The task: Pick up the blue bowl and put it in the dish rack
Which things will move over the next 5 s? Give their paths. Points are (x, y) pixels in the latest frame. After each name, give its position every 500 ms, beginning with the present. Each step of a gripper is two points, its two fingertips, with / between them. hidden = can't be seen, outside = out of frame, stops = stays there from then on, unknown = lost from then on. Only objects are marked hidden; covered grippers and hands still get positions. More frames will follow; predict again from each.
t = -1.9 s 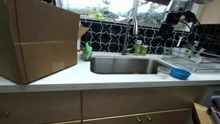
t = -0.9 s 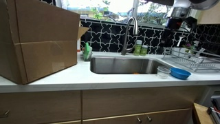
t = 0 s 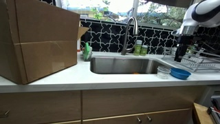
blue bowl: (180, 73) (180, 73) (180, 73) (181, 73) (181, 73) (200, 61) (208, 53) (210, 49) (213, 45) (215, 41) (212, 43)
gripper: (175, 61)/(178, 62) (178, 65)/(182, 67) (177, 69)/(180, 71) (178, 73)/(179, 74) (179, 71)/(179, 71) (198, 59)/(198, 59) (205, 52)/(205, 52) (207, 49)/(207, 49) (217, 39)/(217, 39) outside outside

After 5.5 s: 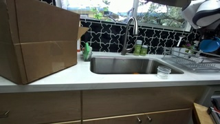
blue bowl: (209, 45) (201, 48) (196, 51) (193, 54) (193, 57) (193, 58) (192, 58) (193, 59) (195, 59) stops
gripper: (215, 39)/(215, 39) (206, 43)/(206, 43) (200, 45)/(200, 45) (198, 49)/(198, 49) (197, 51)/(197, 52) (196, 52)/(196, 53) (196, 52)/(195, 53) (196, 48)/(193, 55) (199, 47)/(194, 57) (209, 49)/(201, 57) (211, 52)/(202, 58)

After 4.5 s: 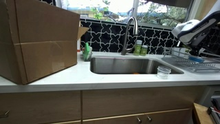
blue bowl: (196, 59) (196, 59) (196, 59) (196, 59) (195, 58) (196, 57) (191, 54) (192, 52) (191, 55) (189, 57) (188, 58)
gripper: (209, 49)/(201, 57) (210, 52)/(201, 58) (206, 59)/(198, 62) (201, 61)/(199, 62) (199, 57)/(198, 57) (199, 51)/(199, 52) (192, 48)/(192, 48) (193, 45)/(193, 46) (191, 48)/(190, 49) (190, 51)/(190, 51) (189, 51)/(189, 52)

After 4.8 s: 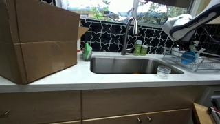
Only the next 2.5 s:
gripper: (190, 51)/(189, 51) (189, 51)/(188, 53) (191, 49)/(188, 53) (193, 46)/(186, 53) (200, 44)/(192, 50) (207, 38)/(197, 42)

